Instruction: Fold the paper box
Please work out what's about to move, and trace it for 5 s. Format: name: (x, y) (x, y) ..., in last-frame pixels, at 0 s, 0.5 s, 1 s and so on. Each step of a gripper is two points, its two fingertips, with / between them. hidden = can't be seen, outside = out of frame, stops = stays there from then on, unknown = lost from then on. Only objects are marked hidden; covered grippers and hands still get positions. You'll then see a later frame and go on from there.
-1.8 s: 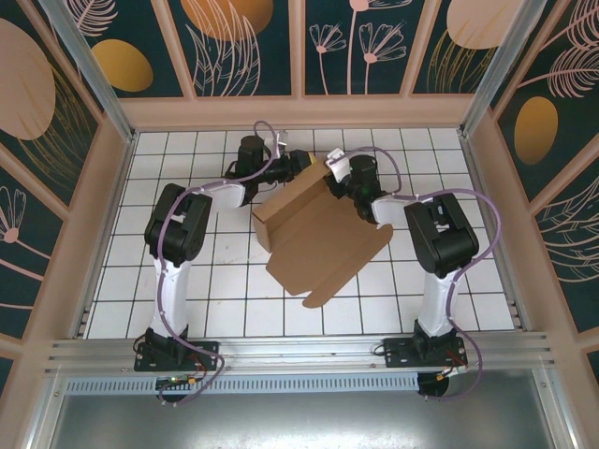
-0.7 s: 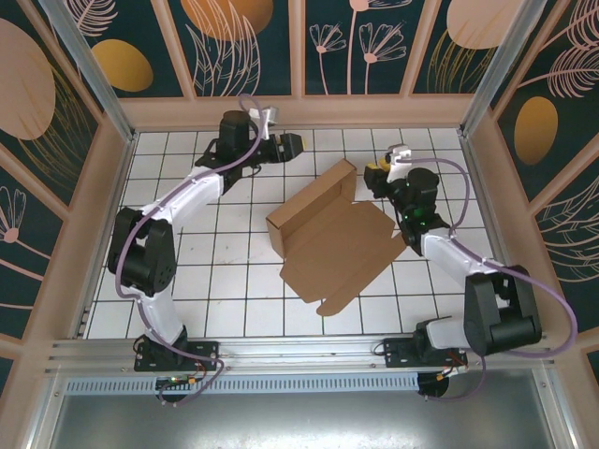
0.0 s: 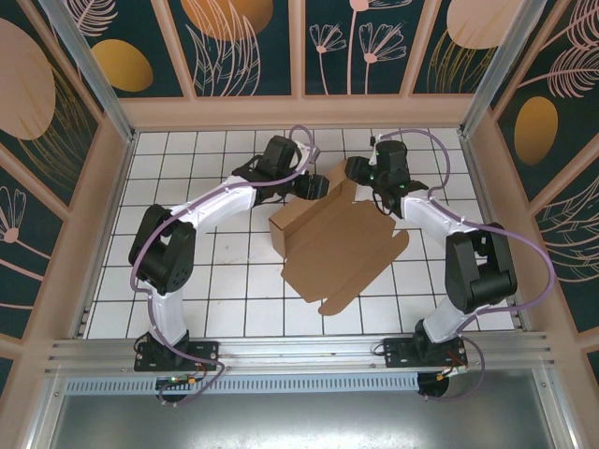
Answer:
brown cardboard box: (337, 239) (343, 239) (331, 226) (313, 219) (306, 225) (322, 225) (319, 213) (317, 209) (314, 213) (309, 217) (307, 213)
robot's left gripper: (311, 182)/(326, 187) (318, 186)/(333, 192) (296, 178)/(309, 179) (270, 191)/(280, 185) (277, 219)/(288, 212) (288, 227)/(299, 220) (259, 191)/(277, 186) (246, 202)/(265, 195) (245, 217)/(262, 209) (248, 220)/(263, 211) (227, 215)/(241, 204)
robot's right gripper: (351, 164)/(364, 167) (355, 166)/(369, 170) (370, 157)/(388, 163) (377, 160)/(396, 165) (367, 173)/(387, 179) (331, 169)/(345, 174) (342, 138)/(362, 139) (314, 166)/(334, 152) (304, 181)/(314, 169) (294, 211)/(297, 202) (293, 218)/(297, 208)

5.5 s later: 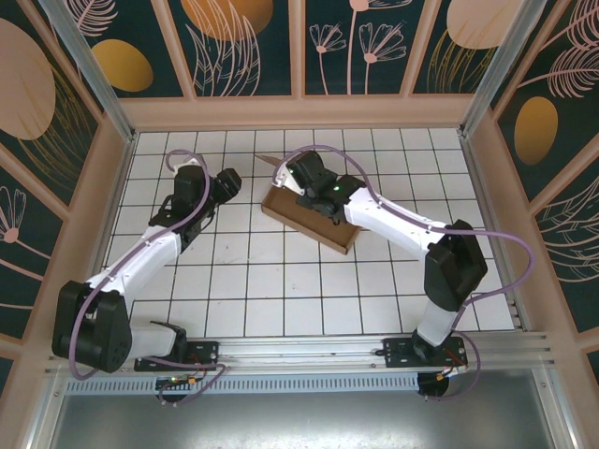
brown cardboard box: (314, 205) (312, 189) (312, 176) (312, 176) (312, 176) (312, 173) (313, 167) (312, 164) (304, 173) (301, 178) (301, 180)
robot's left gripper: (214, 186)/(233, 175) (222, 176)/(242, 172) (228, 141)/(250, 148) (222, 135)/(238, 143) (238, 119)/(249, 134) (248, 129)/(254, 142) (256, 142)/(259, 148) (259, 146)/(259, 146) (260, 152)/(265, 156) (250, 156)/(258, 161) (242, 156)/(249, 162)
robot's right gripper: (311, 182)/(312, 181) (310, 171)/(310, 170) (326, 148)/(336, 129) (383, 157)/(397, 145) (375, 164)/(386, 152) (368, 161)/(374, 154) (367, 158)/(367, 158) (365, 153)/(365, 153) (346, 158)/(352, 156) (348, 162)/(349, 162) (357, 165)/(357, 165)

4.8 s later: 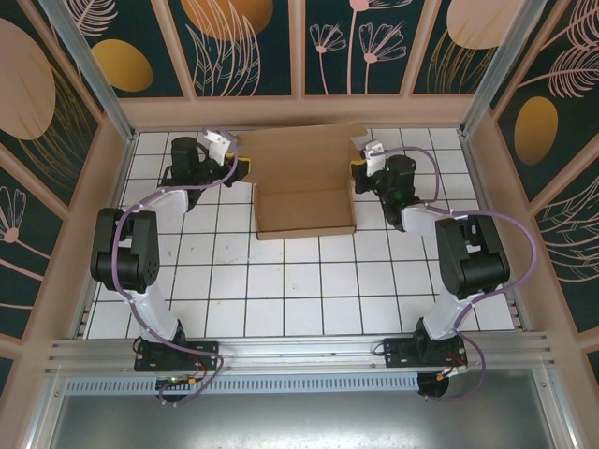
brown cardboard box: (301, 180) (301, 180) (302, 178) (302, 185) (297, 197) (293, 206) (289, 216) (287, 222) (287, 226) stops
robot's left gripper: (242, 155)/(250, 160) (244, 156)/(244, 157) (247, 160)/(248, 160) (251, 165)/(255, 164) (249, 181)/(252, 179) (245, 192)/(248, 191) (242, 203)/(244, 203) (243, 202)/(245, 201) (246, 207)/(247, 207) (245, 216)/(246, 215) (240, 225)/(241, 225)
robot's right gripper: (353, 162)/(354, 162) (355, 167)/(355, 167) (353, 163)/(353, 162) (349, 175)/(350, 175) (347, 185)/(348, 185) (344, 196)/(344, 196) (339, 207)/(341, 207) (335, 193)/(336, 193) (337, 199)/(337, 199) (338, 212)/(338, 212) (333, 232)/(336, 232)

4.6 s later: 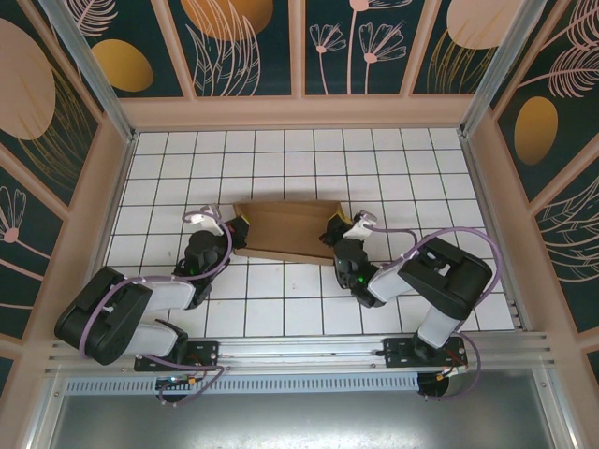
brown cardboard box: (287, 230) (289, 229) (291, 228) (294, 227) (297, 225) (303, 223) (309, 219) (310, 219) stops
robot's left gripper: (245, 218)/(245, 217) (239, 227)/(239, 227) (239, 228)/(239, 228) (241, 225)/(242, 225) (246, 221)/(246, 221) (251, 221)/(252, 221) (239, 235)/(254, 232) (196, 210)/(228, 199) (217, 160)/(248, 156) (244, 212)/(266, 211) (258, 208)/(271, 206)
robot's right gripper: (338, 214)/(338, 214) (330, 235)/(335, 235) (329, 233)/(341, 231) (355, 234)/(368, 235) (365, 213)/(378, 214) (324, 185)/(325, 185) (322, 219)/(322, 218) (326, 186)/(334, 184) (346, 189)/(347, 189) (349, 219)/(355, 218) (349, 214)/(364, 215)

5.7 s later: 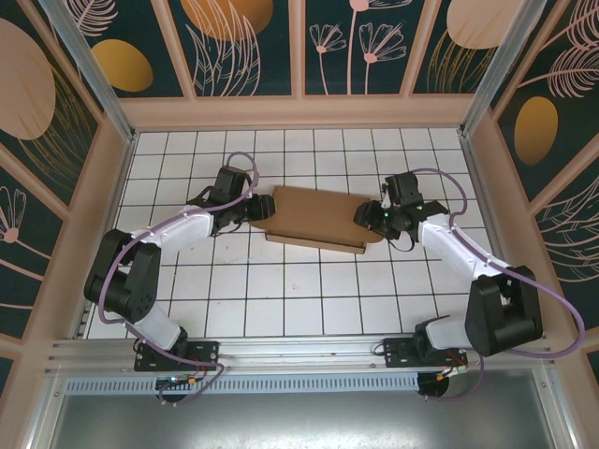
robot's left gripper: (261, 209)/(272, 207) (267, 213)/(277, 210) (273, 219)/(282, 214) (273, 219)/(280, 215) (265, 227)/(276, 223) (261, 230)/(273, 226) (264, 226)/(272, 224) (265, 223)/(271, 222) (266, 219)/(269, 218) (265, 213)/(268, 213) (270, 213)/(272, 213)
robot's right gripper: (357, 219)/(372, 226) (359, 218)/(368, 224) (361, 218)/(369, 225) (362, 221)/(369, 227) (364, 228)/(371, 232) (362, 230)/(370, 233) (361, 216)/(372, 221) (364, 229)/(371, 232) (359, 226)/(363, 228) (359, 210)/(377, 220) (364, 218)/(381, 230)

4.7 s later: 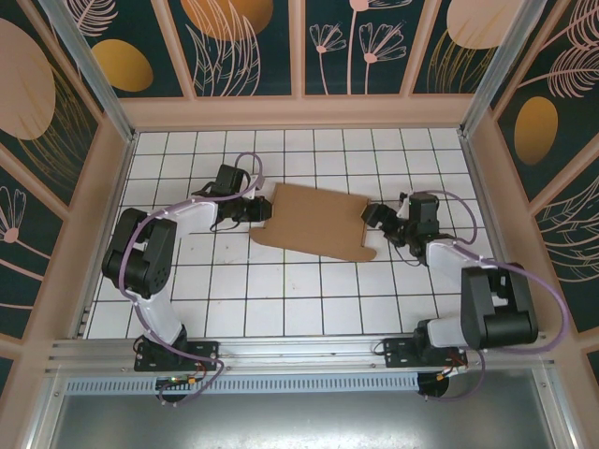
brown cardboard box: (316, 223) (317, 224) (318, 225) (317, 223) (313, 217) (313, 222) (314, 230) (314, 230) (314, 227) (316, 216) (313, 185)
robot's left gripper: (268, 213)/(271, 213) (269, 212)/(272, 212) (269, 212)/(271, 212) (269, 212)/(271, 212) (265, 209)/(267, 209) (270, 212)/(271, 212) (268, 213)/(269, 213) (268, 213)/(269, 213) (267, 213)/(268, 213) (246, 204)/(256, 202) (268, 212)/(281, 198)
robot's right gripper: (364, 213)/(381, 226) (349, 203)/(369, 203) (320, 245)/(330, 216) (317, 248)/(321, 226) (315, 236)/(318, 223) (340, 191)/(356, 184) (362, 203)/(385, 214) (356, 227)/(371, 243) (346, 228)/(350, 240) (347, 218)/(352, 226) (346, 194)/(349, 201)

